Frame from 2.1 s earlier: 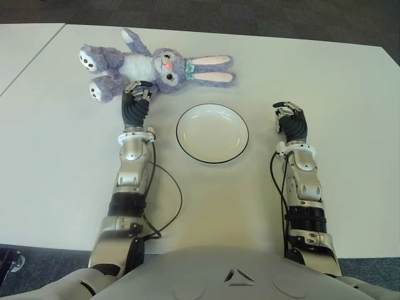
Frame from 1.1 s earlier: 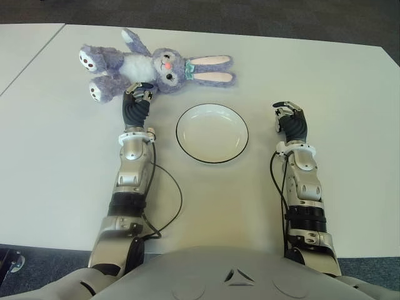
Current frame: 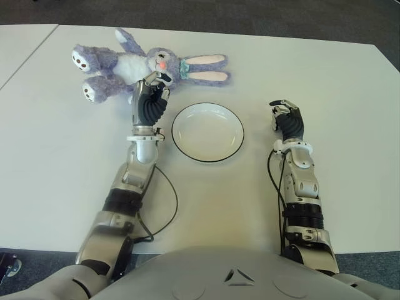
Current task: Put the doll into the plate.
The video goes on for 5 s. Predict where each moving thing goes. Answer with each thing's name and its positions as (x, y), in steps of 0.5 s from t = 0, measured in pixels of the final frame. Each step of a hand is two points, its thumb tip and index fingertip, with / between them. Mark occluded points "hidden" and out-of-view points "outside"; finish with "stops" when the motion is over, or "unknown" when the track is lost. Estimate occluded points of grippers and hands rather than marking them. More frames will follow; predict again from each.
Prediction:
purple plush rabbit doll: (147, 68) (142, 67) (144, 66) (142, 67) (141, 67) (141, 67) (141, 67) stops
left robot hand: (166, 88)/(171, 80) (164, 91)/(169, 82) (157, 86)/(160, 77) (154, 68)/(153, 47) (163, 63)/(149, 22) (172, 63)/(153, 23) (171, 63)/(152, 26) (167, 64)/(149, 29) (163, 64)/(146, 32) (157, 70)/(144, 39) (162, 78)/(150, 49)

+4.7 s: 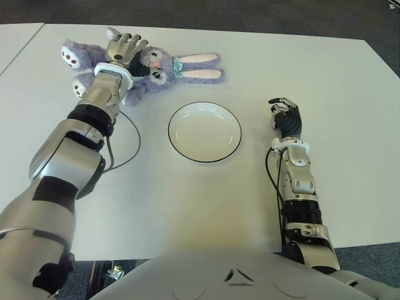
purple plush rabbit doll: (138, 67) (139, 69) (143, 70) (146, 71) (146, 72) (147, 74) (148, 77) (147, 77) (147, 75) (154, 65) (161, 52)
left robot hand: (159, 74)/(148, 43) (163, 81)/(152, 54) (166, 84)/(156, 57) (168, 86)/(160, 60) (168, 86)/(161, 61) (169, 86)/(163, 61) (170, 86)/(165, 63) (171, 86)/(166, 64) (171, 83)/(166, 62) (176, 71)/(170, 47) (182, 57)/(175, 29)

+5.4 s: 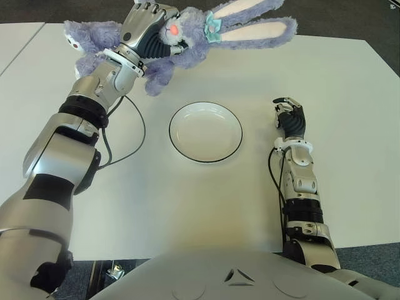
purple plush rabbit doll: (168, 41) (186, 41) (205, 41) (226, 63) (234, 79) (236, 92) (235, 104) (233, 111) (231, 114) (229, 117) (228, 118)
left robot hand: (186, 46)/(179, 14) (201, 48)/(198, 13) (215, 49)/(216, 11) (226, 72)/(233, 34) (229, 88)/(239, 55) (230, 100)/(241, 70) (230, 112)/(241, 85) (231, 119)/(242, 93) (232, 122)/(242, 98) (233, 126)/(243, 102) (231, 128)/(242, 105)

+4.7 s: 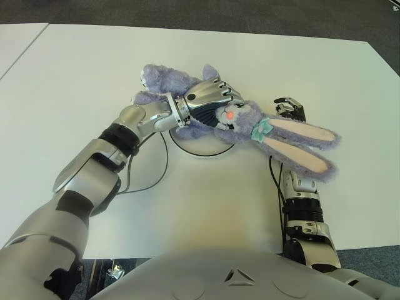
purple plush rabbit doll: (229, 118) (228, 118) (226, 118) (225, 123) (223, 128) stops
left robot hand: (233, 127)/(243, 104) (230, 128)/(242, 106) (227, 129)/(241, 108) (227, 130)/(241, 110) (227, 130)/(240, 112) (230, 126)/(244, 108) (231, 122)/(248, 99) (230, 117)/(249, 88) (229, 112)/(248, 78) (227, 114)/(246, 71) (225, 116)/(245, 64)

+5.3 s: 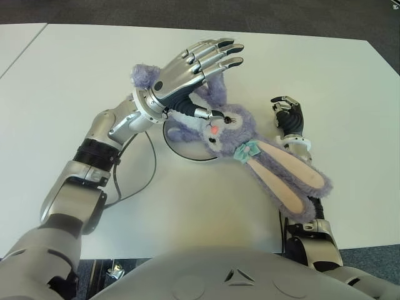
left robot hand: (224, 116)/(243, 61) (211, 109)/(228, 49) (181, 86)/(185, 21) (158, 61)/(154, 3) (133, 36)/(111, 0) (130, 29)/(86, 0) (139, 51)/(110, 23) (143, 61)/(128, 50) (141, 63)/(128, 61) (138, 65)/(125, 67) (134, 67)/(121, 74)

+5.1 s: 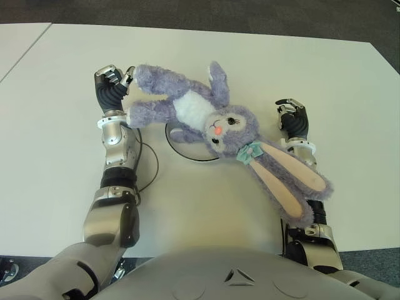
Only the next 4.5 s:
left robot hand: (134, 67)/(121, 75) (134, 71)/(123, 78) (134, 74)/(126, 81) (134, 75)/(125, 81) (136, 77)/(128, 82) (136, 78)/(129, 82) (139, 80)/(133, 81) (141, 81)/(136, 81) stops
right robot hand: (280, 108)/(275, 103) (281, 109)/(276, 103) (282, 110)/(277, 104) (282, 110)/(277, 104) (284, 108)/(280, 102) (286, 104)/(282, 99) (283, 101)/(279, 96) (280, 98)/(276, 92) (281, 95)/(277, 89) (282, 92)/(277, 87)

